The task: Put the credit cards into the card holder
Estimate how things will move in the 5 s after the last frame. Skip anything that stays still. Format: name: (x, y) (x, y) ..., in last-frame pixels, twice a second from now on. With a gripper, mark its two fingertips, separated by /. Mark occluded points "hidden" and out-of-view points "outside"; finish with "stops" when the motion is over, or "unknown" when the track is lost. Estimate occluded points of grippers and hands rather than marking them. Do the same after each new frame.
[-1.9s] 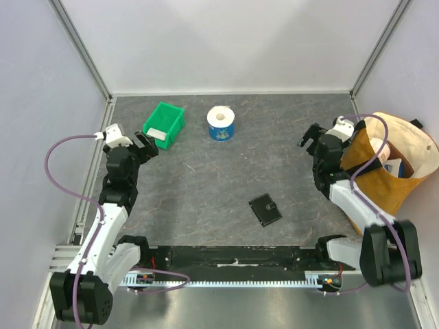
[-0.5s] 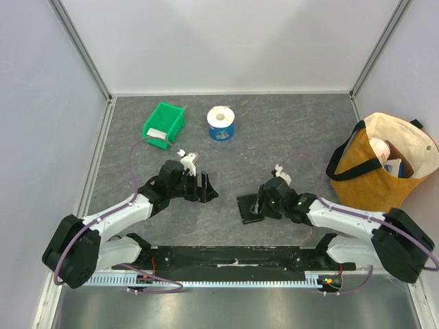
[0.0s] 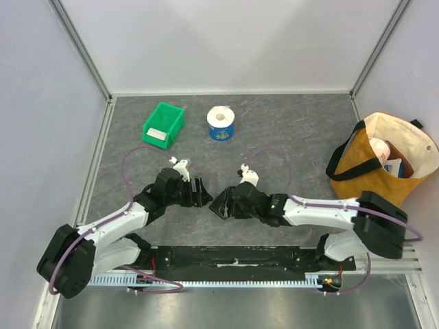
black card holder: (225, 204) (225, 204) (224, 204) (224, 204) (225, 201) (224, 200) (229, 194) (230, 194) (226, 200) (225, 200) (225, 204)
robot's left gripper: (197, 197)/(212, 198) (202, 200)/(217, 201) (216, 202)/(221, 203) (218, 202)/(218, 202) (218, 199)/(218, 199) (217, 198)/(217, 198) (221, 193)/(221, 193) (213, 188)/(224, 193) (215, 185)/(219, 194) (219, 196)/(218, 200) (220, 199)/(220, 199)
robot's right gripper: (221, 210)/(233, 210) (240, 195)/(253, 192) (233, 204)/(238, 202) (234, 204)/(234, 204) (232, 198)/(244, 198) (229, 201)/(239, 203) (229, 198)/(230, 199) (231, 198)/(231, 198) (229, 204)/(229, 204) (228, 204)/(228, 204) (237, 197)/(242, 196)

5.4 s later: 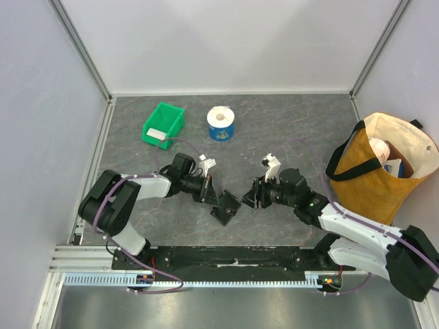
black card holder: (226, 208) (226, 208) (225, 210) (225, 210) (225, 210) (225, 210) (223, 211) (222, 211) (218, 212) stops
robot's right gripper: (239, 200)/(246, 196) (234, 210)/(240, 206) (229, 209)/(234, 206) (225, 215)/(228, 211) (225, 214)/(231, 209) (232, 212)/(237, 209) (230, 218)/(233, 216) (229, 217)/(229, 217) (222, 223)/(222, 223) (217, 226)/(218, 225) (216, 224)/(216, 224)

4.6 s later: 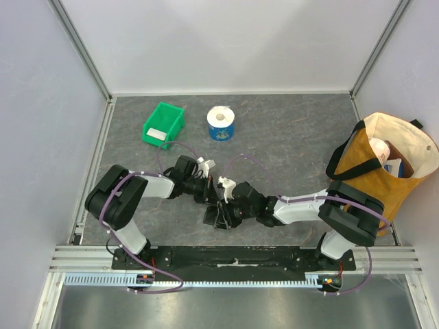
black card holder: (215, 212) (215, 212) (219, 210) (223, 204) (219, 207) (215, 208) (214, 207) stops
robot's left gripper: (222, 204)/(222, 204) (222, 204)/(222, 204) (223, 202)/(223, 202) (222, 194)/(222, 194) (216, 195)/(216, 195) (211, 198)/(211, 198) (210, 197)/(210, 197) (206, 196)/(206, 196) (200, 197)/(208, 194) (177, 157)/(191, 148) (170, 120)/(186, 112)
robot's right gripper: (215, 227)/(218, 225) (216, 224)/(216, 224) (220, 227)/(220, 227) (223, 242)/(226, 236) (229, 209)/(232, 206) (216, 203)/(219, 201) (222, 221)/(224, 220) (229, 219)/(233, 217) (238, 212)/(243, 209) (240, 187)/(249, 184) (243, 185)/(251, 182)

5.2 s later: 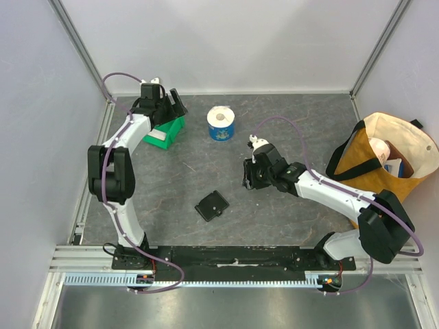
green plastic bin: (163, 125) (165, 126) (172, 133) (185, 147) (203, 160) (216, 164) (227, 165) stops
white-edged stack of cards: (156, 134) (157, 134) (159, 139) (171, 153) (189, 165) (204, 170) (215, 170) stops
black credit card: hidden hidden hidden hidden hidden (212, 167) (222, 167) (222, 167) (222, 167) (222, 167) hidden
robot's left gripper: (171, 119)/(187, 112) (178, 120)/(193, 115) (182, 139)/(195, 135) (195, 152)/(207, 150) (221, 166)/(233, 168) (242, 165)/(253, 167) (249, 161)/(262, 164) (205, 148)/(220, 147) (196, 174)/(202, 172) (201, 179)/(202, 179) (206, 178)/(207, 177)
robot's right gripper: (244, 183)/(252, 181) (247, 182)/(256, 180) (249, 183)/(258, 181) (246, 183)/(255, 182) (251, 186)/(260, 185) (262, 179)/(272, 180) (266, 175)/(276, 177) (243, 157)/(257, 158) (215, 159)/(229, 157) (212, 164)/(228, 162) (207, 169)/(222, 167)

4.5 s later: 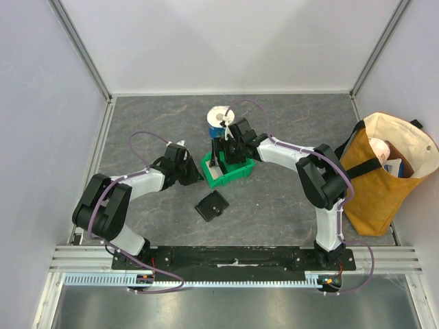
green plastic bin: (228, 164) (229, 164) (230, 163) (237, 162) (240, 161) (242, 160) (243, 159) (244, 158) stops
white-edged stack of cards: (215, 169) (215, 168) (216, 167) (224, 165) (227, 165) (229, 164) (231, 164) stops
robot's left gripper: (201, 179)/(203, 178) (206, 177)/(207, 177) (208, 177)/(208, 176) (216, 180)/(218, 180) (216, 179)/(221, 177) (217, 176)/(224, 173) (222, 175)/(226, 172) (223, 171)/(226, 170) stops
robot's right gripper: (212, 165)/(227, 163) (206, 168)/(221, 167) (211, 162)/(227, 161) (231, 152)/(248, 151) (225, 157)/(241, 155) (224, 159)/(239, 157) (223, 163)/(238, 161) (223, 162)/(236, 161) (225, 161)/(236, 161) (230, 160)/(236, 159) (234, 158)/(236, 157)

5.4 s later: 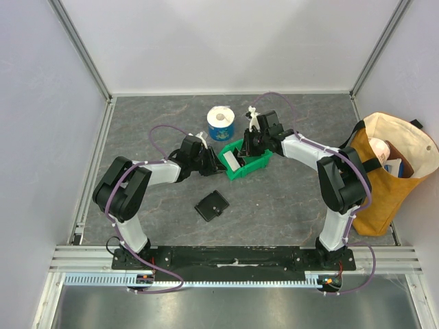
black card holder: (211, 206) (211, 206) (211, 206) (211, 206) (211, 206) (211, 206) (215, 207) (221, 208) (223, 209) (216, 207) (215, 206)
black credit card: (239, 157) (241, 157) (244, 156) (248, 153) (238, 173) (223, 205) (233, 210) (239, 209) (237, 208) (230, 205) (222, 204)
robot's left gripper: (223, 170)/(226, 169) (224, 170)/(226, 169) (222, 171)/(227, 169) (210, 172)/(224, 167) (195, 191)/(200, 190) (193, 197)/(196, 196) (199, 200)/(202, 200) (206, 207)/(209, 207) (208, 208)/(211, 208) (206, 207)/(215, 206) (204, 200)/(217, 198)
robot's right gripper: (239, 156)/(239, 156) (241, 159)/(242, 159) (244, 158)/(244, 158) (250, 142)/(250, 142) (227, 189)/(227, 189) (220, 201)/(220, 201) (235, 209)/(235, 209) (241, 208)/(241, 208) (239, 208)/(239, 208) (231, 204)/(231, 204) (223, 204)/(223, 204)

